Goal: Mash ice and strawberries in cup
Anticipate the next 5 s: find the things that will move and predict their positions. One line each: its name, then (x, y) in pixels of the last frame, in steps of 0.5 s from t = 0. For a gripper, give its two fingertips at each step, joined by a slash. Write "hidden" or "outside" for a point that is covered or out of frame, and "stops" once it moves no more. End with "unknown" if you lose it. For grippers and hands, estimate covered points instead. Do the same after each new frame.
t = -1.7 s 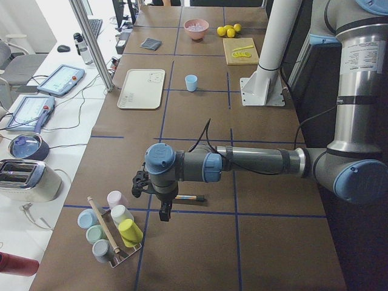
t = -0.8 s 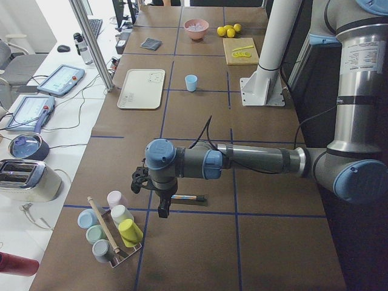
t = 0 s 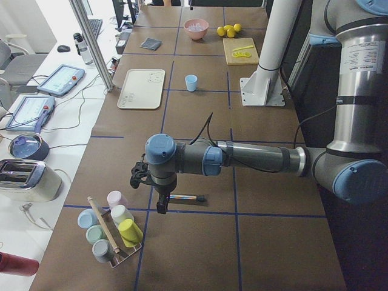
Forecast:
clear ice cube: (199, 27) (199, 27) (199, 27) (199, 27) (199, 27) (199, 27) (199, 27) (199, 27) (198, 24) (195, 16) (194, 20)
robot's right gripper: (191, 11)/(189, 6) (193, 16)/(190, 12) (196, 22)/(193, 19) (197, 25)/(195, 22) (198, 26)/(195, 23) (199, 27)/(196, 23) (199, 28)/(196, 25) (199, 28)/(196, 25) (198, 27)/(197, 26) (198, 19)/(197, 18) (191, 14)/(190, 13)

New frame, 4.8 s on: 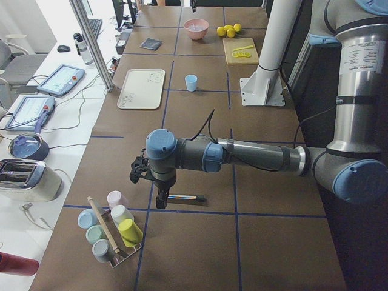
clear ice cube: (194, 12) (194, 31) (193, 50) (193, 68) hidden hidden hidden hidden hidden hidden hidden
robot's right gripper: (195, 14)/(194, 13) (185, 21)/(184, 20) (187, 46)/(187, 45) (192, 68)/(192, 66) (193, 78)/(193, 76) (192, 78)/(192, 76) (192, 79)/(192, 75) (192, 79)/(192, 71) (186, 69)/(187, 61) (183, 48)/(185, 40) (190, 33)/(189, 26)

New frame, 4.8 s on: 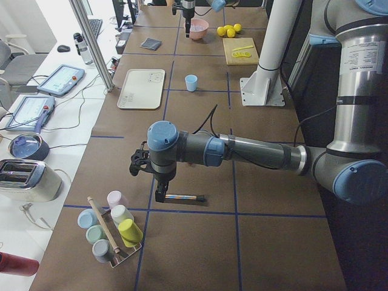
clear ice cube: (201, 29) (201, 29) (201, 29) (201, 29) (201, 29) (201, 29) (201, 29) (201, 28) (199, 25) (198, 22) (191, 35)
robot's right gripper: (188, 37)/(188, 30) (193, 27)/(191, 21) (198, 24)/(194, 18) (198, 26)/(195, 21) (200, 29)/(197, 24) (201, 31)/(199, 27) (201, 32)/(199, 28) (201, 32)/(200, 29) (203, 29)/(202, 27) (199, 24)/(198, 22) (191, 33)/(190, 31)

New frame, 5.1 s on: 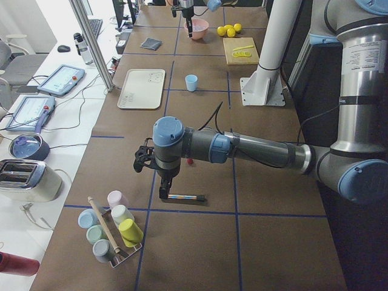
clear ice cube: (190, 37) (191, 52) (192, 68) (192, 76) (193, 78) hidden hidden hidden hidden hidden hidden
robot's right gripper: (190, 36)/(190, 34) (192, 60)/(192, 58) (192, 74)/(192, 72) (192, 78)/(192, 75) (193, 79)/(193, 76) (193, 79)/(193, 75) (193, 80)/(193, 73) (192, 75)/(192, 67) (192, 52)/(192, 45) (196, 31)/(194, 24) (197, 22)/(194, 16)

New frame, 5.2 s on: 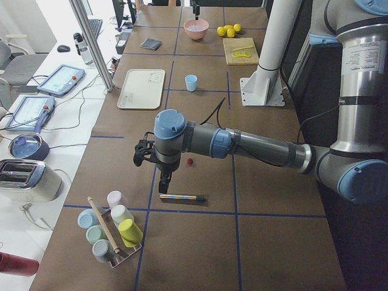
clear ice cube: (195, 29) (195, 29) (195, 29) (195, 29) (195, 29) (195, 29) (195, 29) (195, 29) (193, 28) (191, 25) (191, 39)
robot's right gripper: (196, 21)/(194, 15) (195, 23)/(193, 18) (194, 27)/(192, 21) (193, 28)/(192, 23) (194, 30)/(193, 26) (195, 31)/(193, 27) (195, 31)/(194, 28) (195, 31)/(194, 29) (195, 27)/(194, 25) (192, 22)/(191, 21) (190, 40)/(190, 38)

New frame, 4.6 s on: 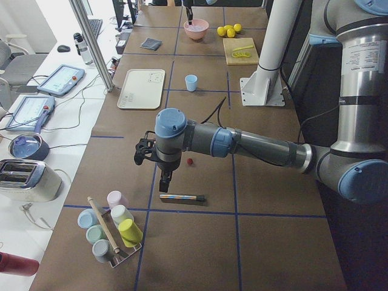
clear ice cube: (190, 25) (191, 44) (191, 64) (192, 76) (192, 78) hidden hidden hidden hidden hidden hidden
robot's left gripper: (165, 190)/(170, 169) (165, 190)/(170, 169) (165, 190)/(170, 169) (165, 190)/(170, 169) (166, 191)/(170, 169) (165, 190)/(170, 169) (167, 182)/(170, 162) (172, 165)/(174, 147) (182, 163)/(182, 147) (189, 164)/(188, 149) (189, 167)/(189, 153)
robot's right gripper: (190, 25)/(190, 23) (191, 46)/(190, 45) (192, 68)/(192, 66) (192, 78)/(192, 76) (192, 79)/(193, 76) (192, 80)/(193, 73) (188, 74)/(189, 66) (179, 54)/(180, 47) (173, 29)/(172, 23) (176, 15)/(174, 9) (180, 10)/(178, 5)

